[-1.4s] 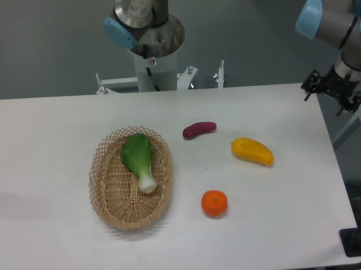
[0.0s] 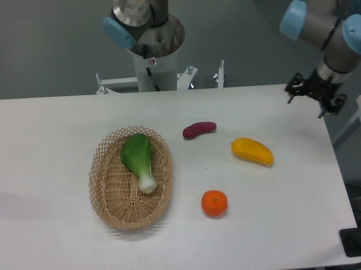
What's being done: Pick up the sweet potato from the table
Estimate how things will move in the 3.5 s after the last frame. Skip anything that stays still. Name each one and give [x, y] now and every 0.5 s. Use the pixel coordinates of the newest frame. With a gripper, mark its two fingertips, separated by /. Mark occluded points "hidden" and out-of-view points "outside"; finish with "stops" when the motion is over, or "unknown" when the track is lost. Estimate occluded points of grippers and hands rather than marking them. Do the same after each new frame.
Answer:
purple sweet potato: [199, 129] [199, 129] [199, 129] [199, 129] [199, 129] [205, 128] [223, 125] [240, 122]
gripper: [321, 114]/[292, 100] [273, 124]/[248, 108] [238, 133]/[215, 115] [215, 137]/[194, 118] [204, 135]/[185, 117] [199, 133]/[186, 122] [200, 131]/[198, 130] [241, 123]/[238, 122]

